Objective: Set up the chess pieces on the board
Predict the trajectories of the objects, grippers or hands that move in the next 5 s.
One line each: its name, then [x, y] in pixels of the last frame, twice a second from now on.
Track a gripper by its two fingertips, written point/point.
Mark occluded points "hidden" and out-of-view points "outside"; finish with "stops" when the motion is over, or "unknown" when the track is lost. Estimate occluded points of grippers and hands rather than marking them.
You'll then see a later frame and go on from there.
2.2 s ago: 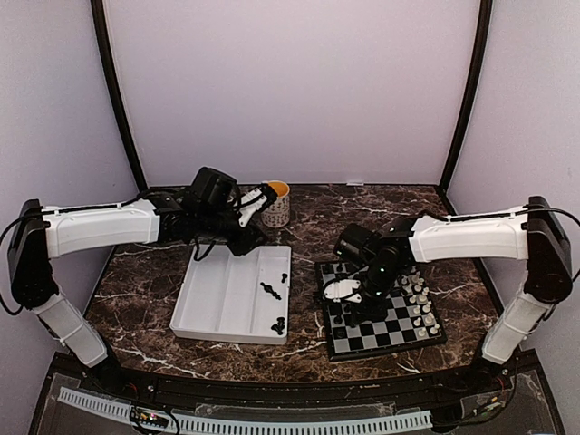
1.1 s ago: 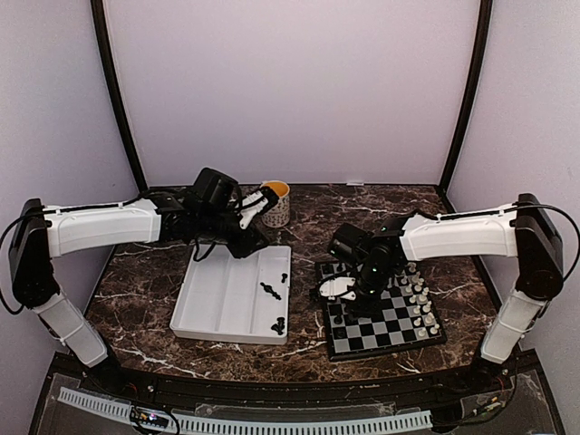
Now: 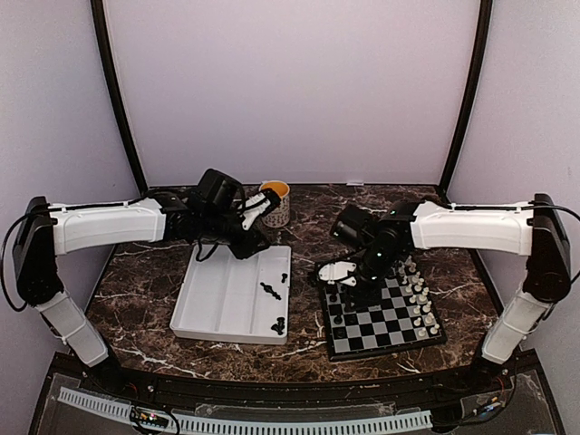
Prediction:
black chess pawn: [266, 287] [266, 287] [266, 287] [266, 287] hidden hidden hidden [282, 251] [286, 252] [291, 249] [312, 247]
black chess pawn: [275, 295] [275, 295] [275, 295] [275, 295] [277, 299] [275, 296] [268, 280] [276, 262] stops
robot's left gripper: [261, 236]/[269, 245] [263, 265]/[268, 273] [261, 257]/[269, 261] [267, 284]/[278, 283] [270, 293]/[280, 291] [271, 292]/[278, 292] [265, 263]/[270, 267] [282, 248]/[286, 254] [286, 250]/[289, 256] [286, 250]/[289, 256] [282, 246]/[285, 252]
robot's right gripper: [349, 309]/[350, 298] [370, 273]/[373, 262] [369, 274]/[372, 263] [370, 276]/[373, 264] [370, 278]/[373, 267] [370, 279]/[372, 267] [348, 257]/[351, 247] [305, 235]/[309, 232] [289, 239]/[292, 239] [289, 245]/[290, 245] [314, 242]/[315, 241]

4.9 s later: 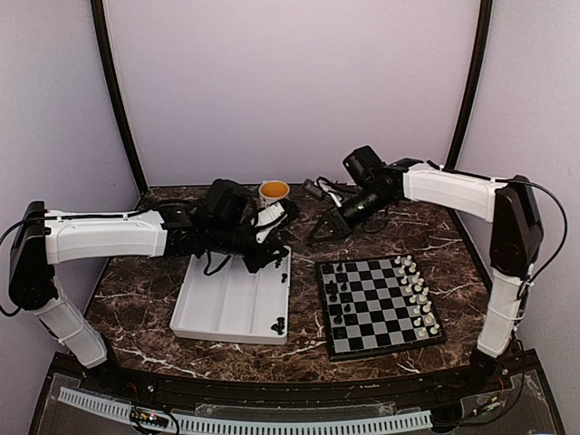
black chess pawn: [310, 242] [330, 283] [350, 324] [351, 326] stops
black chess pawn: [277, 264] [271, 257] [265, 251] [263, 250] [264, 251] [264, 252] [265, 251] [287, 214] [292, 165] [305, 168] [319, 182]
robot's left gripper: [282, 247]/[286, 253] [271, 237]/[275, 242] [268, 235]/[272, 240] [266, 234]/[270, 238] [267, 235]/[271, 240] [267, 236]/[272, 240] [268, 237]/[272, 241] [283, 203]/[288, 204] [283, 152]/[287, 152] [298, 158]/[301, 157] [312, 171]/[315, 171]
robot's right gripper: [309, 241]/[310, 240] [356, 294]/[357, 290] [352, 318]/[352, 313] [352, 325]/[352, 317] [352, 329]/[351, 320] [353, 332]/[352, 324] [356, 333]/[355, 324] [332, 240]/[336, 230] [325, 197]/[321, 204] [328, 180]/[320, 189] [325, 181]/[318, 188]

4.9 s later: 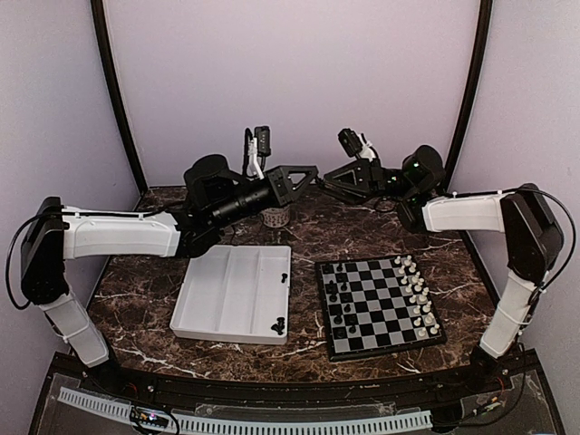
black chess pawn: [319, 181] [319, 184] [326, 183] hidden hidden hidden hidden [353, 243] [353, 227] stops
robot's left gripper: [311, 171]/[315, 170] [312, 171]/[315, 171] [279, 150]/[291, 152] [235, 171]/[247, 172] [303, 236]/[309, 235] [341, 257]/[345, 251] [346, 255]/[348, 251] [347, 246]/[348, 244] [345, 232]/[345, 230] stops
robot's right gripper: [325, 180]/[318, 188] [320, 186]/[318, 187] [332, 190]/[332, 191] [363, 256]/[364, 253] [377, 257]/[377, 253] [366, 252]/[365, 248] [358, 254]/[358, 250] [367, 235]/[370, 217] [378, 218]/[379, 219] [369, 215]/[367, 219] [358, 219]/[357, 221]

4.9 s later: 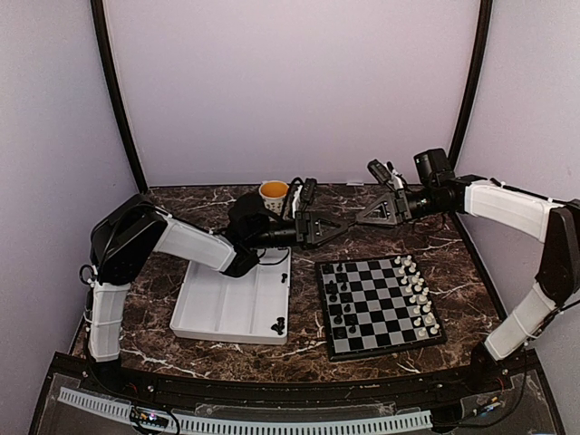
black chess pawn: [353, 225] [353, 223] [350, 225] [334, 274] [334, 291] [340, 294] [345, 297] stops
robot's left gripper: [346, 229]/[347, 227] [348, 227]/[348, 225] [331, 240]/[340, 231] [261, 174]/[288, 176] [246, 192]/[273, 195] [249, 194]/[274, 197] [251, 196]/[275, 198] [250, 195]/[275, 198] [249, 196]/[274, 199] [246, 224]/[260, 225] [268, 266]/[280, 269]
robot's right gripper: [358, 218]/[357, 221] [356, 219]/[356, 220] [357, 214]/[358, 214] [333, 277]/[333, 273] [333, 301]/[334, 297] [334, 304]/[334, 300] [335, 306]/[335, 302] [334, 306]/[335, 299] [334, 300]/[334, 292] [363, 264]/[365, 254] [365, 263]/[368, 254]

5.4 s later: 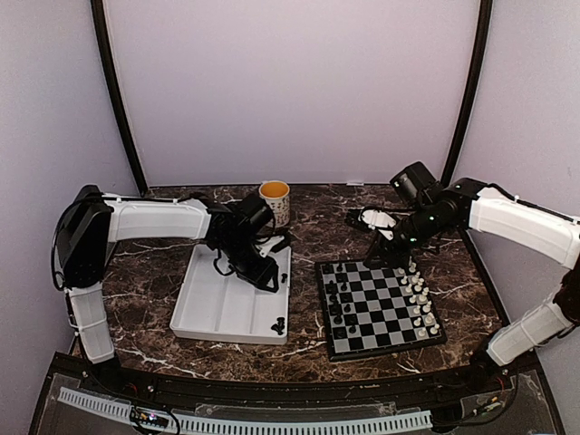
black chess piece: [281, 323] [281, 323] [281, 323] [278, 325] [274, 327] [273, 329] [269, 323] [265, 318] [262, 316] [271, 256] [281, 200]
small black chess pawn: [284, 277] hidden hidden hidden hidden hidden hidden [276, 298] stops
small black chess pawn: [276, 329] [276, 329] [276, 329] [269, 332] [261, 335] stops
robot's left gripper: [267, 286]/[277, 291] [267, 314]/[279, 321] [270, 310]/[282, 316] [268, 311]/[279, 318] [262, 298]/[273, 304] [261, 317]/[271, 325] [264, 313]/[274, 321] [259, 301]/[271, 308] [260, 311]/[266, 314] [265, 269]/[271, 271] [279, 190]/[284, 188]
robot's right gripper: [365, 265]/[368, 255] [364, 268]/[367, 258] [363, 270]/[366, 260] [361, 269]/[364, 260] [361, 270]/[364, 260] [360, 271]/[363, 261] [360, 271]/[363, 261] [359, 272]/[362, 263] [359, 271]/[361, 262] [352, 254]/[355, 245] [309, 193]/[315, 186]

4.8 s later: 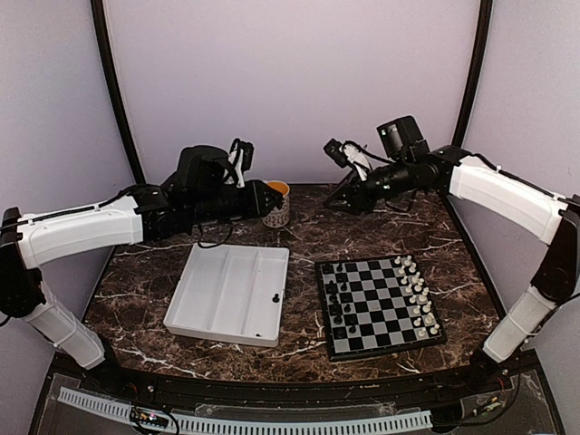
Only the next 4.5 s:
black chess piece: [280, 203] [284, 194] [287, 186] [288, 183] [304, 198] [321, 230] hidden hidden hidden hidden
robot's left gripper: [275, 199]/[280, 198] [283, 180]/[287, 177] [284, 179]/[287, 175] [286, 179]/[289, 175] [274, 188]/[285, 178] [220, 146]/[241, 143] [207, 181]/[227, 180] [206, 181]/[226, 180] [210, 185]/[229, 184] [211, 186]/[230, 185]
robot's right gripper: [324, 205]/[330, 197] [300, 189]/[304, 185] [289, 189]/[291, 185] [288, 186]/[289, 185] [301, 187]/[301, 186] [328, 238]/[328, 236] [354, 334]/[352, 332] [363, 321]/[361, 318] [387, 278]/[387, 276] [393, 291]/[390, 282]

